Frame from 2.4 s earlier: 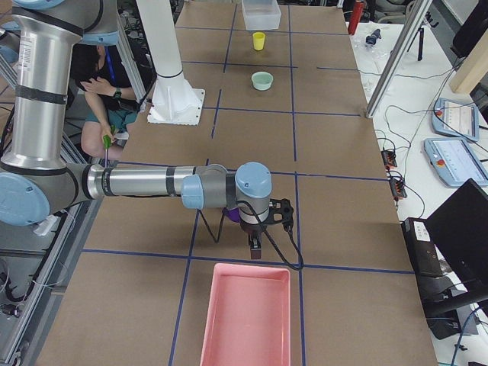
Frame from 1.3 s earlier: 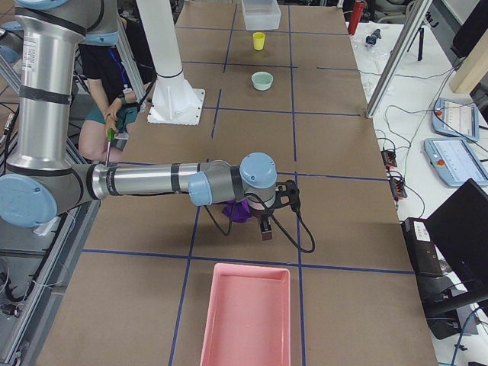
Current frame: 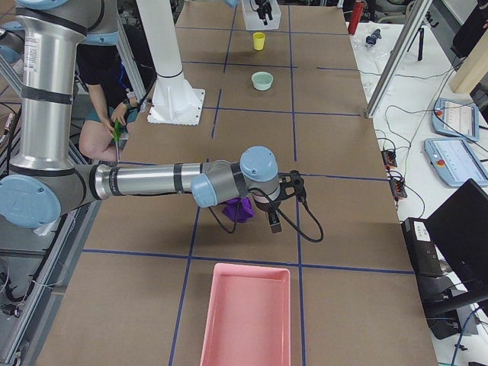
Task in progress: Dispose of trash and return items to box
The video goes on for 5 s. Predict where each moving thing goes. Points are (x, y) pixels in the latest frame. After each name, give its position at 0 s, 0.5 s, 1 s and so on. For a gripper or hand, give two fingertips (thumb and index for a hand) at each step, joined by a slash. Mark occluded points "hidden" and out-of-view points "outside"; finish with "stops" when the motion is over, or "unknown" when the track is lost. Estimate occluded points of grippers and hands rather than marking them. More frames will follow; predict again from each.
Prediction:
yellow cup: (258, 41) (258, 41) (258, 34) (258, 26) (260, 17) (264, 2) (262, 6) (259, 11) (256, 16) stops
hand on the left: (114, 130)/(114, 136) (119, 115)/(122, 121) (121, 109)/(123, 115) (122, 105)/(124, 110) (123, 101)/(124, 107) stops
hand on the right: (114, 118)/(117, 126) (114, 105)/(111, 110) (114, 108)/(114, 113) (114, 111)/(118, 117) (114, 114)/(120, 120) stops
robot's left gripper: (271, 23)/(266, 28) (263, 32)/(261, 36) (261, 36)/(261, 37) (259, 32)/(259, 32) (263, 11)/(263, 12) outside outside (263, 8)/(263, 8) (260, 14)/(259, 14) (263, 13)/(259, 16) (276, 5)/(267, 11)
robot's right gripper: (269, 203)/(276, 228) (268, 204)/(275, 229) (267, 205)/(274, 229) (267, 205)/(274, 229) (267, 205)/(274, 230) (267, 205)/(273, 230) (267, 205)/(274, 230) (267, 205)/(274, 230) (267, 204)/(274, 229) (270, 200)/(278, 225) (276, 184)/(284, 207)

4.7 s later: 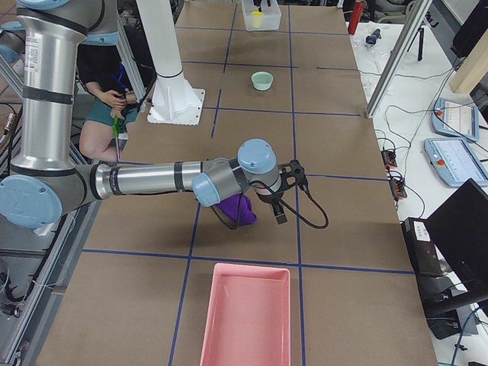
purple cloth: (237, 210) (237, 210) (237, 210) (235, 210) (233, 208) (238, 223) (245, 247) (252, 271) (249, 328) stops
robot's left gripper: (268, 10)/(261, 15) (280, 2)/(271, 8) (285, 0)/(275, 6) outside/(277, 5) outside/(277, 5) outside/(280, 4) outside (296, 1)/(289, 7) (295, 18)/(290, 24) (282, 37)/(279, 44) (267, 62)/(267, 68)
robot's right gripper: (273, 195)/(282, 219) (273, 180)/(280, 202) (252, 191)/(256, 210) (244, 195)/(246, 211) (240, 204)/(242, 210) (244, 203)/(245, 205) (258, 213)/(259, 215) (262, 263)/(263, 266) (258, 312)/(262, 322) (263, 292)/(271, 324) (264, 290)/(273, 322)

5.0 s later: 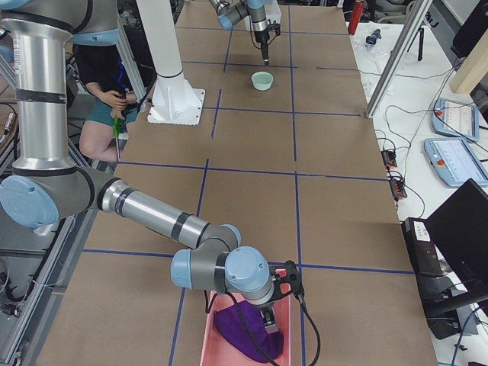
mint green bowl: (262, 80) (263, 77) (263, 74) (267, 60) (277, 23) (272, 2) (262, 1) (261, 7) (261, 12) stops
green-handled grabber stick: (117, 138) (117, 138) (117, 138) (117, 138) (117, 138) (117, 138) (117, 138) (118, 140) (117, 143) (110, 149) (105, 153)
hand on the left: (123, 99)/(124, 106) (123, 99)/(124, 106) (123, 99)/(124, 106) (123, 99)/(124, 106) (123, 100)/(124, 106) (123, 100)/(124, 106) (123, 100)/(124, 107) (120, 114)/(118, 123) (116, 127)/(112, 138) (111, 136)/(106, 145) (109, 141)/(103, 148)
hand on the right: (114, 114)/(120, 120) (114, 114)/(120, 120) (114, 114)/(120, 120) (114, 114)/(120, 120) (114, 114)/(120, 120) (114, 114)/(120, 120) (114, 114)/(120, 120) (114, 118)/(119, 124) (113, 122)/(117, 128) (108, 127)/(111, 134) (105, 130)/(108, 137)
robot's left gripper: (267, 61)/(267, 67) (263, 72)/(263, 78) (261, 77)/(261, 78) (271, 56)/(270, 56) (281, 16)/(281, 16) outside outside outside (264, 2)/(260, 6) outside outside
robot's right gripper: (264, 290)/(273, 322) (264, 289)/(273, 321) (264, 289)/(273, 321) (264, 289)/(273, 321) (264, 289)/(273, 321) (265, 288)/(274, 319) (266, 285)/(276, 316) (266, 285)/(277, 316) (267, 282)/(276, 313) (275, 273)/(282, 304) (275, 261)/(281, 291)

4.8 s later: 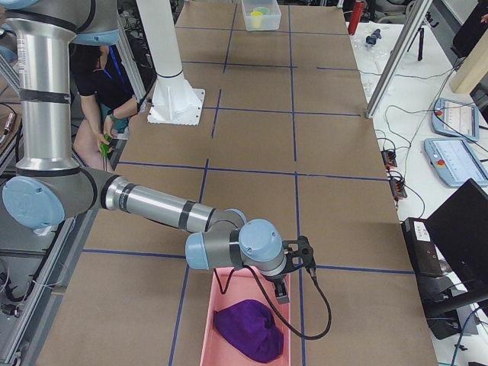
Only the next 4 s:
hand on the left: (108, 142)/(101, 149) (112, 138)/(107, 146) (116, 134)/(112, 142) (120, 130)/(117, 138) stops
hand on the right: (104, 131)/(108, 138) (107, 128)/(108, 134) (110, 125)/(109, 130) stops
robot's right gripper: (277, 264)/(284, 294) (264, 260)/(268, 289) (252, 245)/(253, 274) (247, 249)/(248, 278) (247, 250)/(248, 278) (248, 249)/(249, 277) stops

